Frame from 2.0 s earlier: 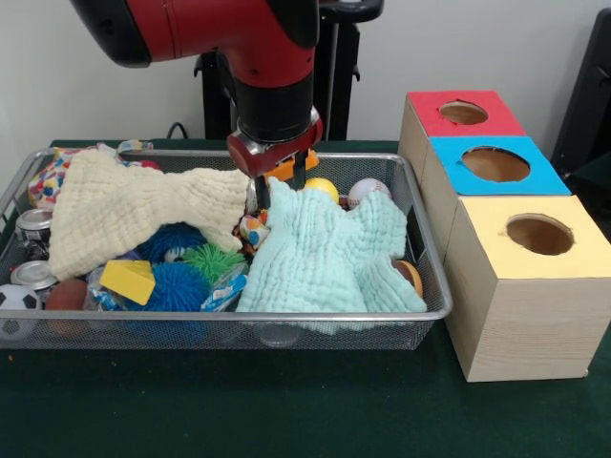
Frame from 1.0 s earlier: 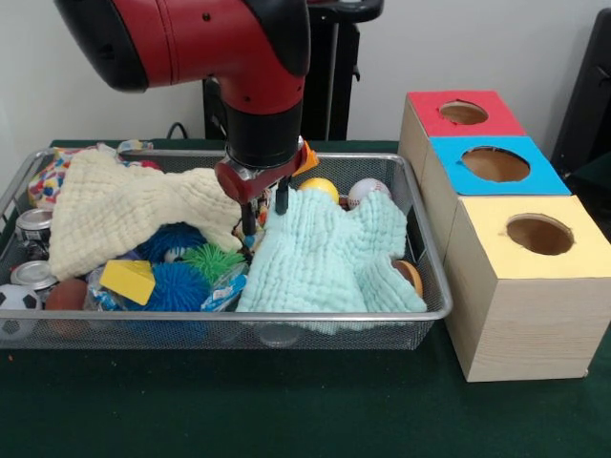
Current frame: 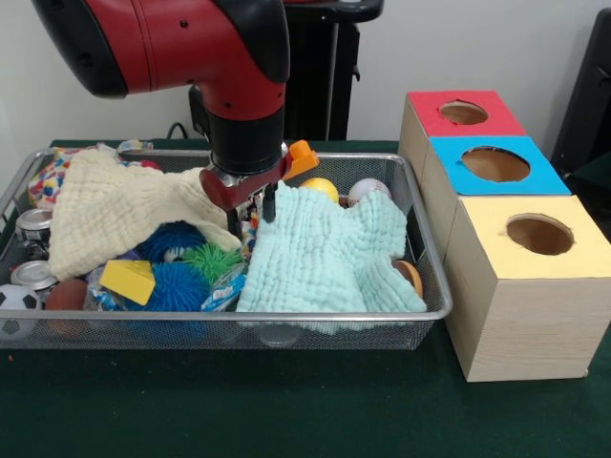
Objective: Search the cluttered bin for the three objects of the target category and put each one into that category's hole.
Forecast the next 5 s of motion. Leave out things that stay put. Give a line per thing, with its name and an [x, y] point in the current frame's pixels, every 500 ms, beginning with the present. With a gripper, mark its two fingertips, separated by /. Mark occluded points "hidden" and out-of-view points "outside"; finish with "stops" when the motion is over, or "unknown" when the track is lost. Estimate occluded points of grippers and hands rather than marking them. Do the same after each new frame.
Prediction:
gripper: [265, 225]/[242, 242] [262, 226]/[239, 243] [245, 231]/[225, 249] [237, 230]/[219, 250] [233, 225]/[214, 244] [234, 196]/[213, 216] [239, 193]/[218, 213] [254, 207]/[233, 228] [260, 231]/[241, 252] [279, 210]/[260, 231] [307, 191]/[290, 212]

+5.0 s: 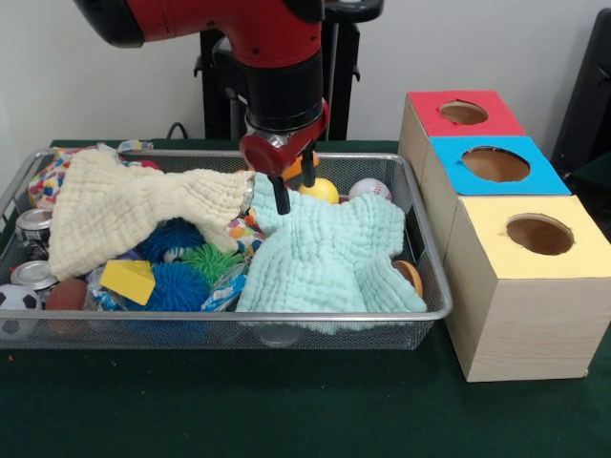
mint green cloth: [327, 258] [327, 258] [327, 258] [327, 258] [328, 260] [327, 262] [321, 257] [304, 241] [286, 227] [277, 227] [273, 227]
gripper: [307, 191]/[290, 212] [313, 192]/[297, 213] [307, 199]/[290, 220] [314, 233]/[298, 254] [328, 256]/[312, 277] [310, 268]/[308, 272] [301, 266]/[301, 266] [271, 201]/[271, 201] [219, 124]/[219, 124] [161, 80]/[161, 80] [172, 100]/[172, 100]

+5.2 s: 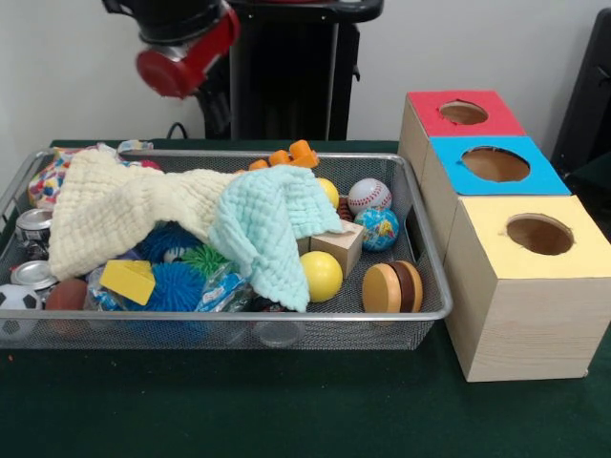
gripper: [218, 127]/[218, 127] [301, 147]/[301, 147] [291, 150]/[279, 175] [260, 158]/[247, 182] [269, 200]/[256, 223] [278, 228]/[269, 243] [270, 236]/[270, 236] [274, 224]/[260, 246] [279, 227]/[268, 249] [283, 247]/[276, 267] [285, 266]/[285, 266]

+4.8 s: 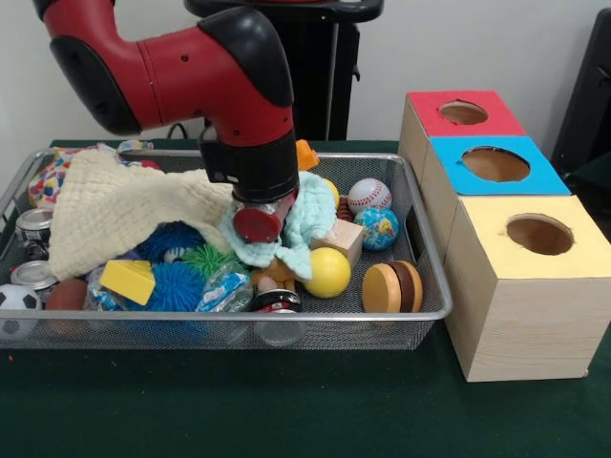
mint green cloth: [282, 222] [265, 208] [229, 172] [203, 160] [189, 163] [181, 177] [173, 200] [170, 207] [160, 199] [112, 190] [89, 208]
multicolored polka-dot fabric: hidden hidden [234, 195] [225, 190] [217, 187] [212, 195] [205, 213] [199, 220] [195, 211] [194, 206] [195, 205]
yellow ball: [326, 273] [326, 276] [324, 282] [327, 294] [330, 302] stops
gripper: [286, 264]/[285, 269] [275, 251]/[275, 251] [224, 167]/[224, 167] [196, 139]/[196, 139] [186, 145]/[186, 145] [168, 176]/[168, 176] [169, 218]/[169, 218] [166, 238]/[166, 238] [155, 222]/[155, 222] [96, 173]/[96, 173] [74, 191]/[74, 191]

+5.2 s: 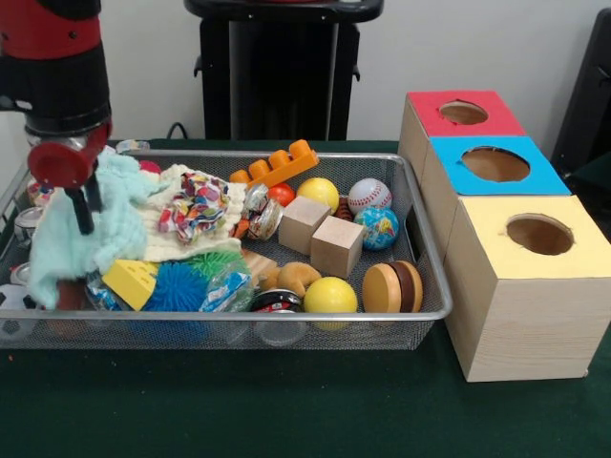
mint green cloth: [90, 223] [94, 239] [101, 221] stops
gripper: [98, 223]/[96, 229] [138, 239]/[131, 260] [139, 215]/[132, 232] [121, 165]/[113, 181] [131, 141]/[124, 155] [212, 114]/[210, 132] [215, 119]/[213, 137] [188, 123]/[184, 140] [236, 123]/[233, 141] [261, 143]/[260, 161] [258, 153]/[257, 172]

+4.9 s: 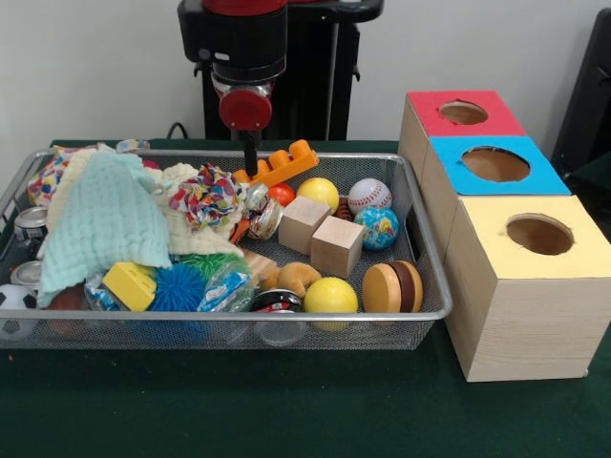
multicolored polka-dot fabric: [205, 197] [205, 197] [205, 197] [205, 197] [205, 197] [205, 197] [205, 198] [199, 206] [192, 215] [196, 209] [207, 191]
gripper: [259, 153]/[257, 172] [250, 149]/[247, 167] [241, 123]/[237, 142] [234, 131]/[229, 150] [222, 154]/[215, 173] [219, 170]/[212, 190] [217, 182]/[210, 203] [195, 213]/[187, 233] [180, 233]/[172, 252] [175, 239]/[175, 239] [189, 198]/[189, 198]

